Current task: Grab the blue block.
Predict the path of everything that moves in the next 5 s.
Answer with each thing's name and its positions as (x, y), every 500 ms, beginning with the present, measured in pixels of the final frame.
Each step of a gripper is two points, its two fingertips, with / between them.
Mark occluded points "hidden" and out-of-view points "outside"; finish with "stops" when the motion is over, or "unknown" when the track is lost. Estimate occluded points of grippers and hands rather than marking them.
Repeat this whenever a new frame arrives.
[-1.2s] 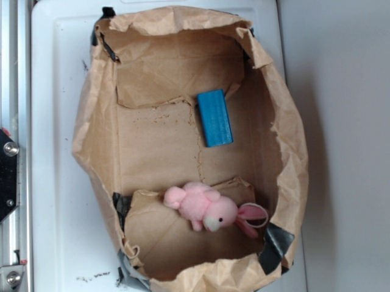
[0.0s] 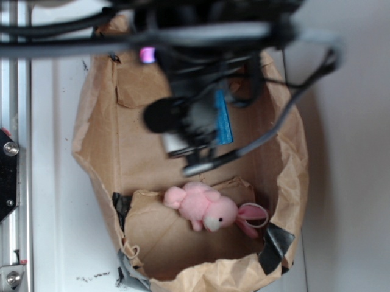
robot's right gripper: (150, 36)/(171, 111) (195, 40)/(214, 109) (179, 60)/(188, 131) (223, 97)/(215, 159) (229, 101)/(218, 162) (261, 107)/(225, 157) (268, 131)/(215, 159) (260, 105)/(204, 133) (264, 100)/(212, 127) (267, 103)/(216, 128) (264, 103)/(215, 125)

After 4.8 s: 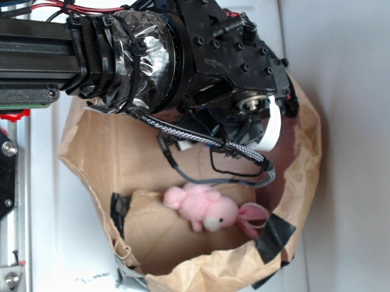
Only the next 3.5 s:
blue rectangular block: (215, 118) (215, 118) hidden (210, 121) (202, 127) (206, 103) (207, 97) (196, 103)
robot's right gripper: (266, 103)/(216, 126) (263, 109)/(215, 130) (259, 118)/(213, 138) (250, 128)/(214, 144) (244, 113)/(208, 134) (238, 72)/(212, 112) (239, 64)/(226, 113) (228, 70)/(220, 125)

